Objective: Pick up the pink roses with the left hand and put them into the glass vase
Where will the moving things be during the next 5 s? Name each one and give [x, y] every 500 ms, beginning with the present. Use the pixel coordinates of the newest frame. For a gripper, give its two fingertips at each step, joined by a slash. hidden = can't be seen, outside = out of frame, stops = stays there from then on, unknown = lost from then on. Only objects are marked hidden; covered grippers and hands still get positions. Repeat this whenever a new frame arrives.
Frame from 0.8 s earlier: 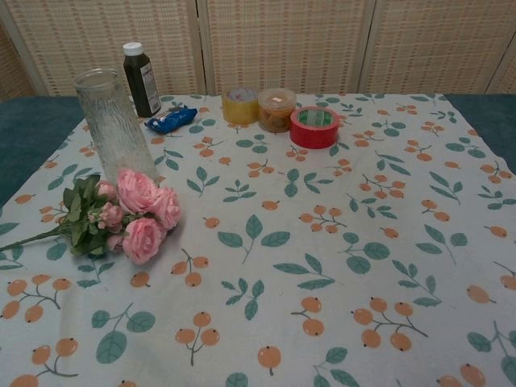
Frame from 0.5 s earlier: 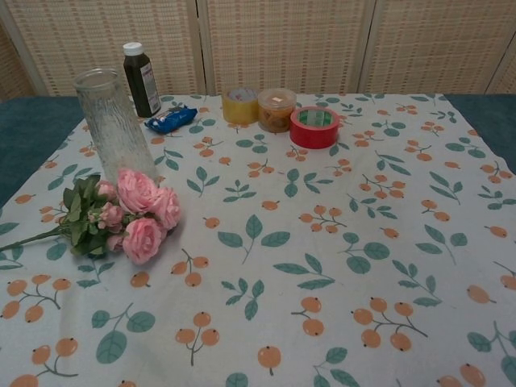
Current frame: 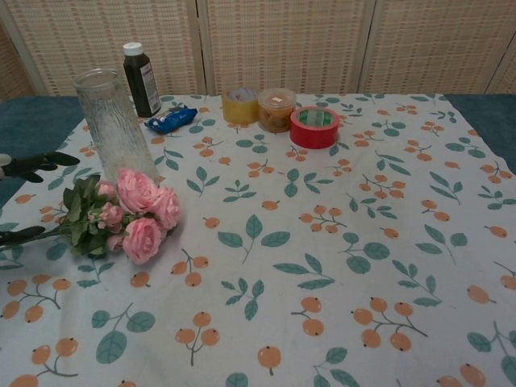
pink rose bouquet: [115, 216] [115, 218] [110, 213] [44, 82] [4, 4] hidden [86, 0] [109, 0] [111, 9] [118, 25] [105, 40]
left gripper: [79, 161]/[44, 230] [116, 177]/[93, 239] [112, 191]/[92, 227] outside outside outside outside outside [110, 10]/[118, 27] [107, 21]/[119, 41] [80, 20]/[103, 50]

